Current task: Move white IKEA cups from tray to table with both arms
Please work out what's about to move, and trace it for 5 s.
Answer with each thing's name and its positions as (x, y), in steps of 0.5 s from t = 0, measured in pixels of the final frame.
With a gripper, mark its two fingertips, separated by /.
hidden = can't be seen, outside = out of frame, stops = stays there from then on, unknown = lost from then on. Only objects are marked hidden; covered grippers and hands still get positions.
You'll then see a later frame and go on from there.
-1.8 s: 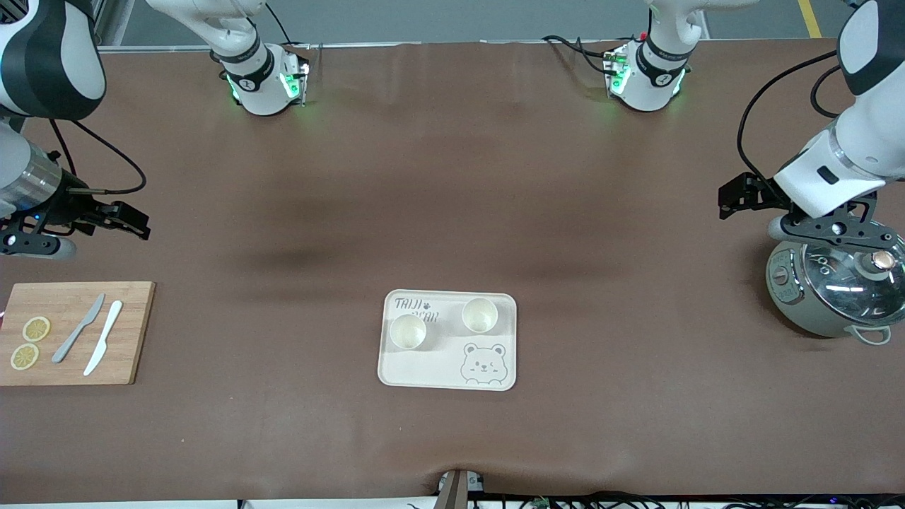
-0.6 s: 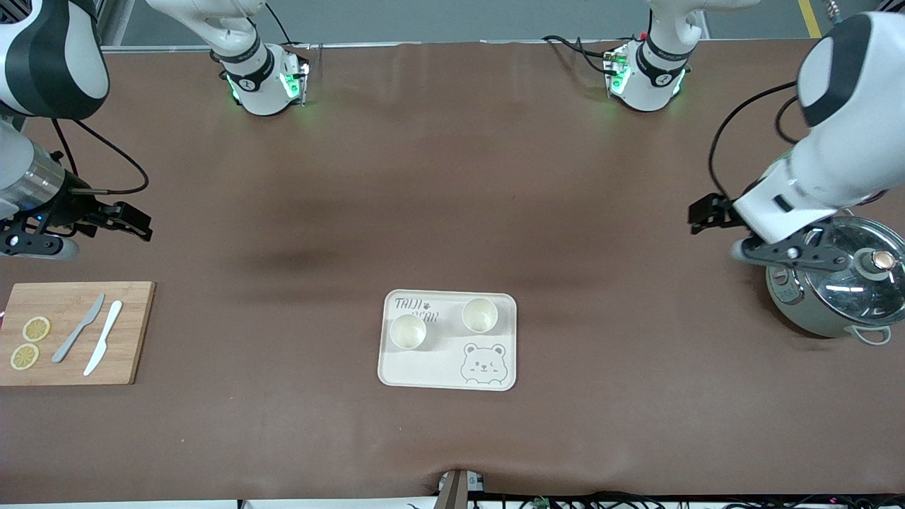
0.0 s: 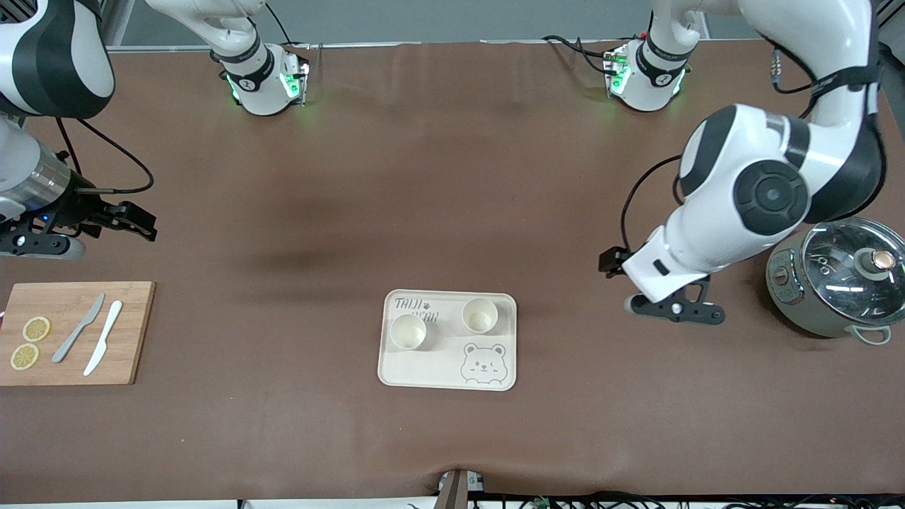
robot's left gripper: (609, 273)/(660, 281) (553, 293)/(600, 299) (522, 302)/(568, 308) (498, 311)/(541, 317) (481, 312)/(522, 318) (465, 311)/(504, 317) (466, 311)/(505, 317) (469, 315)/(508, 320) (474, 316)/(514, 321) stops

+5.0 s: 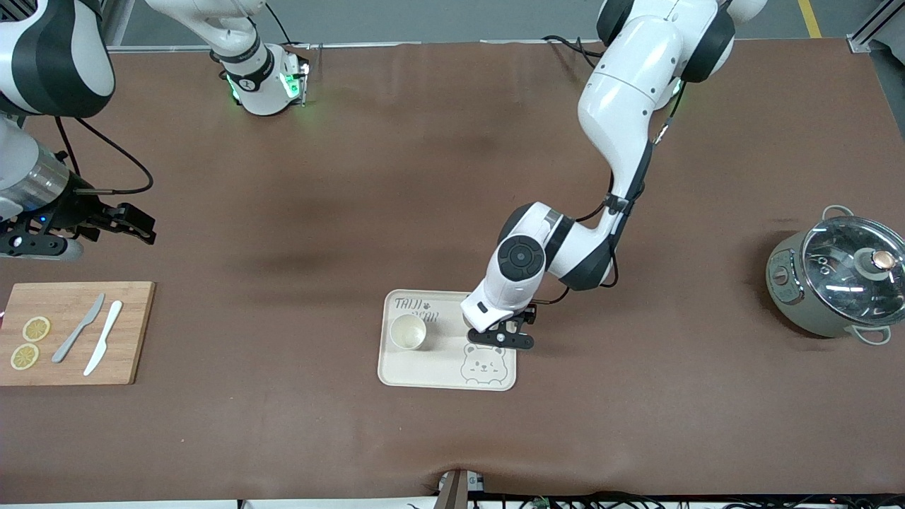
white cup: hidden hidden hidden (515, 315) (553, 305) (591, 286) (626, 268) (656, 258) (676, 253) stops
robot's left gripper: (476, 316)/(513, 321) (488, 320)/(500, 321) (493, 321)/(494, 321) (521, 323)/(522, 323) (567, 313)/(569, 314) (599, 292)/(601, 292) (637, 275)/(638, 275) (672, 266)/(673, 267) (687, 262)/(688, 263) stops
robot's right gripper: (100, 237)/(152, 240) (100, 237)/(152, 240) (101, 238)/(152, 240) (101, 238)/(152, 240) (131, 240)/(178, 244) (223, 252)/(265, 264) (314, 268)/(351, 288) (352, 288)/(384, 311) (363, 298)/(393, 322) (365, 304)/(395, 327) (367, 310)/(397, 334)

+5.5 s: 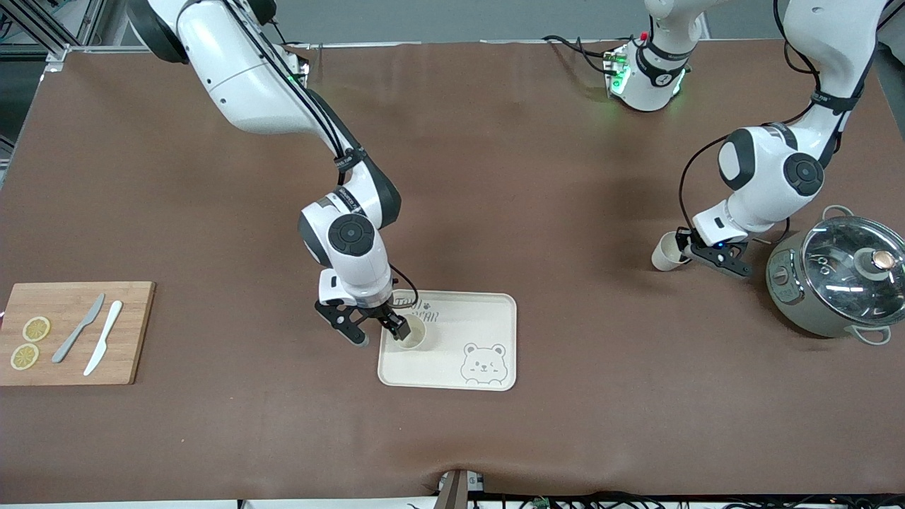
robot's left gripper: (682, 260)/(684, 260) (681, 261)/(687, 264) (679, 262)/(692, 269) (673, 259)/(704, 273) (674, 259)/(710, 276) (681, 259)/(718, 276) (689, 251)/(728, 268) (705, 247)/(746, 264) (722, 248)/(765, 266) (732, 238)/(777, 254) (729, 239)/(777, 251)
robot's right gripper: (368, 312)/(397, 335) (366, 311)/(394, 334) (374, 312)/(402, 335) (376, 312)/(405, 334) (376, 313)/(403, 334) (374, 313)/(401, 335) (377, 312)/(404, 333) (378, 311)/(405, 332) (386, 319)/(396, 327) (392, 325)/(394, 327) (392, 325)/(393, 326)

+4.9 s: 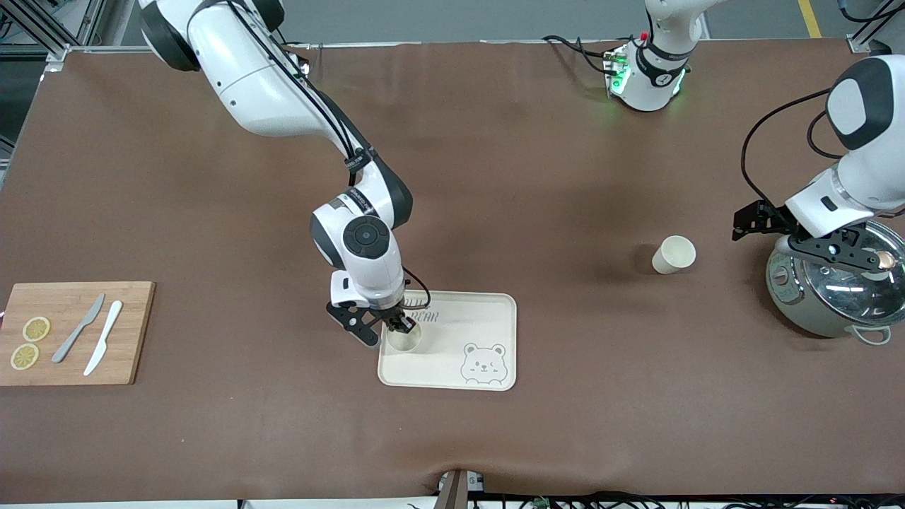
white cup: (403, 334) (391, 326) (379, 318) (352, 309) (269, 288) (234, 282) (215, 283) (227, 291) (236, 300) (241, 307) (243, 308)
robot's left gripper: (734, 238)/(782, 250) (722, 235)/(773, 245) (705, 222)/(758, 232) (700, 219)/(754, 230) (709, 222)/(764, 231) (701, 228)/(755, 237) (703, 231)/(757, 238) (715, 234)/(771, 238) (728, 235)/(786, 238) stops
robot's right gripper: (392, 325)/(393, 326) (392, 325)/(393, 326) (390, 313)/(391, 314) (338, 301)/(340, 301) (245, 282)/(246, 283) (199, 277)/(201, 277) (196, 281)/(198, 281) (211, 291)/(213, 291) (220, 300)/(222, 300) (224, 306)/(226, 306) (226, 308)/(228, 308)

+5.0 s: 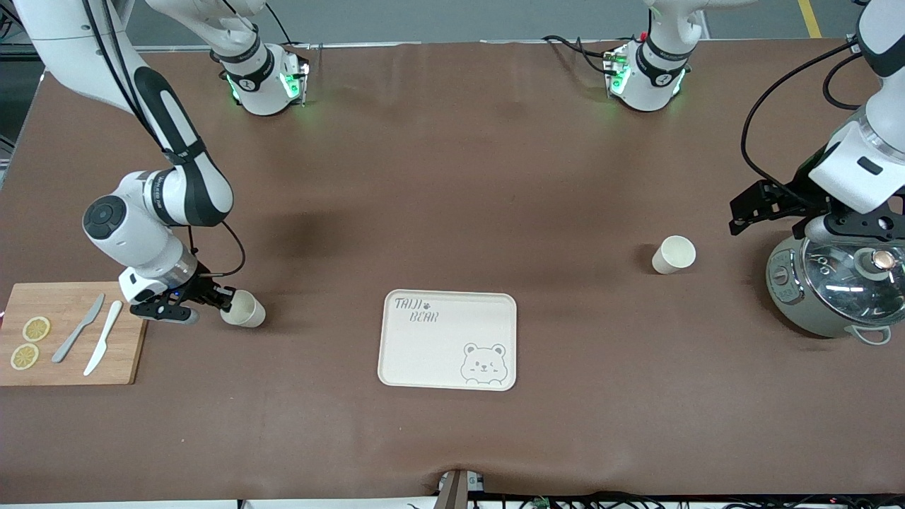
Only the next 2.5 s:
robot's right gripper: (226, 307)/(227, 308) (227, 308)/(229, 309) (211, 306)/(238, 309) (178, 286)/(217, 288) (110, 239)/(159, 241) (112, 239)/(161, 241)

